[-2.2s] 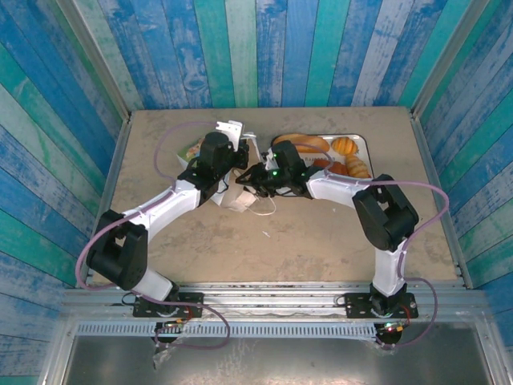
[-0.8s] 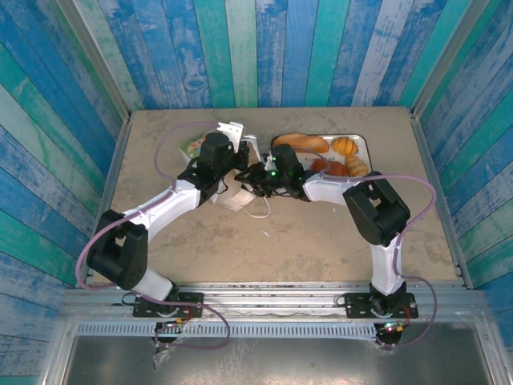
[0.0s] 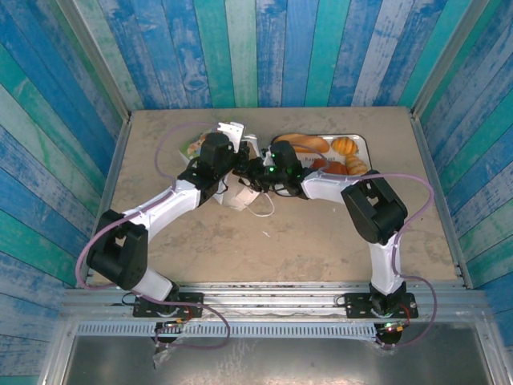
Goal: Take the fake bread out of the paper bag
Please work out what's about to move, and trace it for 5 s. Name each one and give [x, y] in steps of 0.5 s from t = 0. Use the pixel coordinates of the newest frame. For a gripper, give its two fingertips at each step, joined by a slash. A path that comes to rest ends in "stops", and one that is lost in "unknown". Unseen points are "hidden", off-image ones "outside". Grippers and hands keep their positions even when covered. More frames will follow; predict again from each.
white-tipped tongs: [229, 166] [233, 169] [239, 173] [241, 173] [247, 176] [255, 180] [267, 177] [305, 163] [329, 167] [331, 181] [329, 180]
long braided bread: hidden hidden hidden hidden [227, 164] [231, 166] [241, 161] [282, 140] [307, 144] [308, 164] [307, 164]
robot's left gripper: [246, 143]/[246, 143] [241, 138]/[241, 138] [235, 130]/[235, 130] [233, 134]/[233, 134] [232, 135]/[232, 135] [229, 130]/[229, 130] [227, 130]/[227, 130] [226, 130]/[226, 130] [228, 132]/[228, 132] stops
robot's right gripper: [234, 173]/[239, 180] [236, 178]/[240, 182] [237, 182]/[242, 185] [238, 180]/[243, 181] [244, 183]/[249, 184] [253, 191]/[258, 192] [263, 188]/[269, 188] [300, 172]/[305, 174] [336, 177]/[341, 180] [329, 188]/[333, 190] [327, 188]/[331, 190]

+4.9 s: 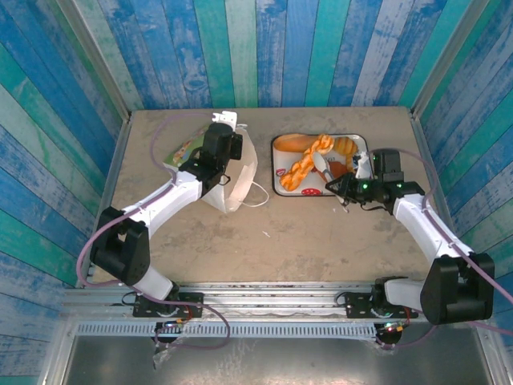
paper bag: [215, 166] [216, 166] [216, 166] [216, 167] [216, 167] [217, 168] [220, 164] [223, 159] [224, 160] [221, 163] [217, 164]
white-tipped tongs: [329, 180] [327, 182] [322, 183] [322, 182] [325, 185] [323, 179] [285, 186] [273, 183] [288, 187] [285, 176] [260, 187]
robot's left gripper: [230, 132]/[231, 132] [231, 133]/[231, 133] [232, 135]/[232, 135] [232, 135]/[232, 135] [232, 135]/[232, 135] [234, 134]/[234, 134] [235, 125]/[235, 125] [238, 123]/[238, 123] [239, 121]/[239, 121] [238, 128]/[238, 128] [234, 129]/[234, 129]
robot's right gripper: [327, 186]/[332, 189] [325, 189]/[329, 192] [320, 190]/[324, 192] [319, 189]/[327, 195] [323, 192]/[332, 198] [321, 188]/[328, 191] [283, 196]/[290, 197] [272, 191]/[278, 192] [287, 195]/[294, 198] [286, 185]/[293, 187] [259, 198]/[266, 199]

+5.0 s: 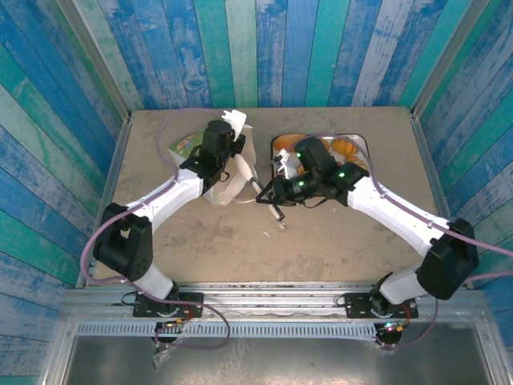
white-tipped tongs: [258, 188] [255, 195] [260, 193] [272, 197] [264, 194] [244, 184] [232, 179] [234, 179] [239, 183] [237, 181] [235, 180]
robot's right gripper: [258, 199]/[264, 200] [253, 207]/[259, 208] [259, 206]/[265, 207] [274, 211]/[280, 212] [263, 202]/[269, 204] [242, 190]/[249, 193] [236, 187]/[242, 191] [234, 188]/[241, 192] [235, 194]/[242, 196] [238, 192]/[246, 193] [231, 195]/[238, 196]

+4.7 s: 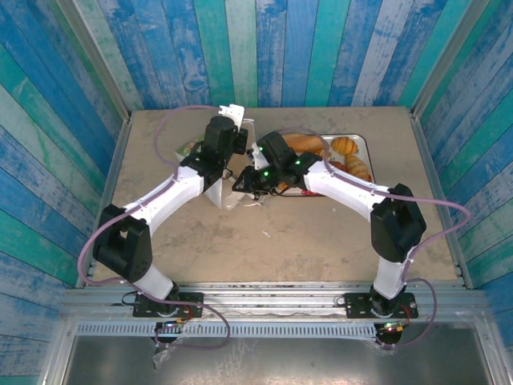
white-tipped tongs: [236, 179] [234, 182] [232, 184] [229, 182] [228, 178] [227, 177] [234, 182] [245, 188] [261, 194] [276, 197] [313, 198]
yellow ridged bread roll: hidden hidden hidden hidden hidden hidden hidden hidden [236, 168] [248, 167] [290, 163]
robot's left gripper: [237, 125]/[237, 125] [240, 127]/[240, 127] [241, 135]/[241, 135] [242, 135]/[242, 135] [243, 135]/[243, 135] [243, 136]/[243, 136] [241, 135]/[241, 135] [238, 134]/[238, 134] [234, 131]/[235, 131] [230, 127]/[230, 127] [230, 128]/[230, 128]
robot's right gripper: [234, 189]/[241, 190] [228, 197]/[236, 198] [233, 199]/[241, 202] [227, 195]/[236, 198] [224, 188]/[233, 192] [224, 190]/[229, 192] [233, 193]/[238, 194] [244, 197]/[249, 198] [259, 203]/[264, 203] [275, 207]/[280, 207] [310, 206]/[316, 207]

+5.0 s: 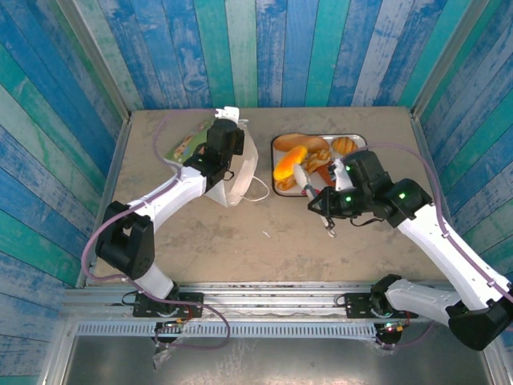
white-tipped tongs: [313, 198] [321, 203] [330, 207] [327, 203] [324, 200] [324, 196] [323, 192] [323, 189] [323, 187] [297, 189] [255, 187]
yellow ridged bread roll: [290, 163] [303, 175] [317, 187] [314, 186] [312, 185] stops
robot's right gripper: [309, 206]/[315, 207] [325, 211]/[331, 214] [326, 212]/[331, 215] [324, 211]/[329, 214] [320, 201]/[328, 207] [318, 196]/[325, 202] [319, 193]/[326, 197] [319, 194]/[327, 198] [322, 194]/[329, 198] [297, 191]/[304, 193] [254, 199]/[262, 200]

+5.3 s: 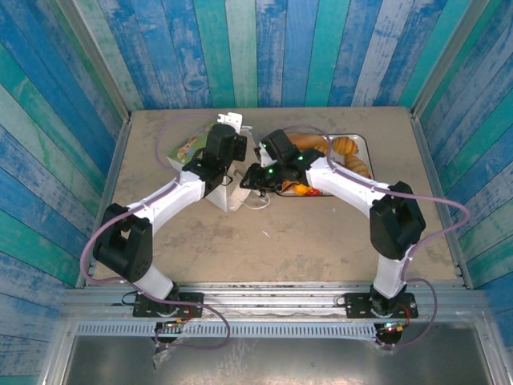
white-tipped tongs: [243, 178] [236, 172] [233, 167] [233, 166] [239, 168] [247, 173] [261, 183] [283, 190] [332, 184] [359, 178] [374, 172]
orange striped croissant: hidden hidden hidden hidden hidden hidden [234, 160] [255, 160] [312, 149] [339, 145] [353, 144]
robot's right gripper: [241, 186]/[251, 188] [236, 181]/[247, 184] [234, 179]/[245, 182] [235, 178]/[243, 181] [238, 179]/[244, 181] [245, 180]/[251, 181] [258, 193]/[263, 194] [280, 199]/[286, 200] [326, 192]/[332, 194] [360, 189]/[365, 192] [372, 180]/[378, 182]

